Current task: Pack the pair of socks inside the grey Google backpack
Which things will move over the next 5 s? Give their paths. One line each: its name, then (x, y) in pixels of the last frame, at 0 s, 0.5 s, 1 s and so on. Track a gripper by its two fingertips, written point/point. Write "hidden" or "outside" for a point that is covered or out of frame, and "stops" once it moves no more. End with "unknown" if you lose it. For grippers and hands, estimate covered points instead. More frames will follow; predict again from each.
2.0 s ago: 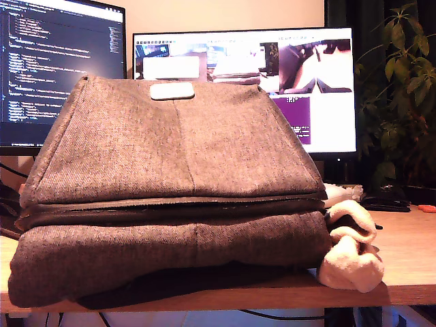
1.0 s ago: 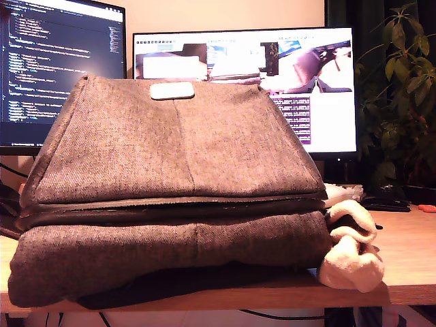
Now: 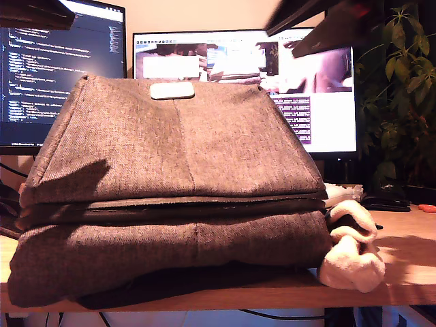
grey backpack: (172, 191) (168, 187) (158, 176) (150, 168) (149, 168) (149, 168) (150, 168) (153, 169) (156, 167) stops
left gripper: (74, 15)/(69, 29) (76, 15)/(69, 29) (78, 18)/(68, 36) (89, 8)/(84, 21) (149, 49)/(168, 94) (170, 76)/(193, 121) (170, 76)/(186, 110) (170, 76)/(181, 99) (173, 76)/(182, 93) stops
right gripper: (266, 34)/(293, 56) (239, 72)/(265, 85) (235, 60)/(253, 63) (224, 38)/(238, 38) (223, 37)/(237, 37) (223, 37)/(237, 37) (223, 34)/(243, 39) (224, 29)/(249, 41) (285, 17)/(312, 37) (342, 61)/(373, 79) (398, 129)/(433, 140)

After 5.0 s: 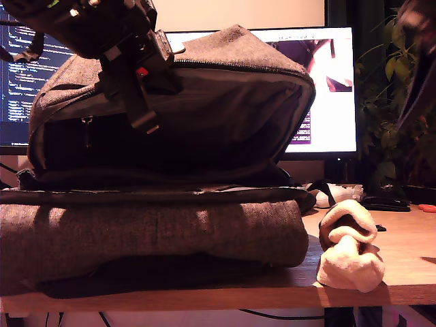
grey backpack: (157, 166) (157, 166) (157, 166) (157, 166) (157, 166) (178, 144) (186, 126) (190, 120) (191, 120) (194, 120) (196, 120)
pair of cream socks: (351, 247) (351, 247) (353, 252) (376, 264) (375, 255) (374, 154) (379, 66) (318, 41) (242, 35) (172, 43) (187, 77)
left gripper: (174, 76)/(182, 91) (174, 76)/(182, 91) (174, 76)/(182, 91) (174, 76)/(182, 91) (174, 76)/(182, 89) (187, 20)/(194, 35) outside outside outside outside outside
right gripper: (398, 129)/(433, 140) (330, 80)/(371, 109) (328, 199)/(374, 211) (345, 230)/(391, 230) (354, 226)/(371, 225) (365, 114)/(381, 113) outside (354, 5)/(364, 15) (303, 16)/(310, 28) (238, 36)/(242, 49) (238, 73)/(241, 86)

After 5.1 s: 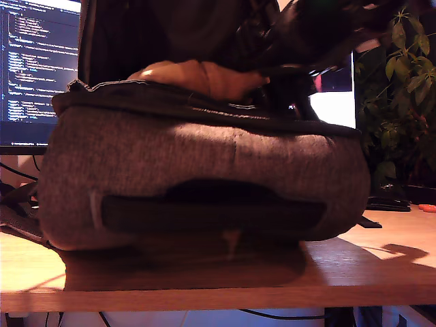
grey backpack: (196, 120) (187, 110) (189, 109) (183, 112) (180, 115) (180, 121) (176, 136) (173, 154) (176, 173) (177, 179) (176, 183)
pair of cream socks: (194, 85) (170, 83) (156, 84) (155, 94) (153, 98) (153, 102) (153, 115) (153, 143) (152, 163) hidden hidden
left gripper: outside outside outside outside outside outside outside (178, 53)/(181, 65) (188, 108)/(191, 120) (184, 88)/(184, 99) (176, 46)/(172, 54)
right gripper: (242, 82)/(244, 94) (208, 74)/(211, 85) (196, 66)/(210, 85) (211, 58)/(236, 85) (244, 45)/(266, 73) (300, 37)/(310, 66) (341, 17)/(343, 41) outside outside outside outside

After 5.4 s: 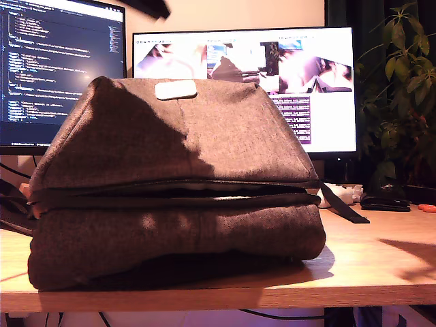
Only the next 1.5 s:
left gripper: (169, 12)/(162, 19) (124, 31)/(118, 38) (78, 50)/(73, 56) (33, 69)/(29, 75)

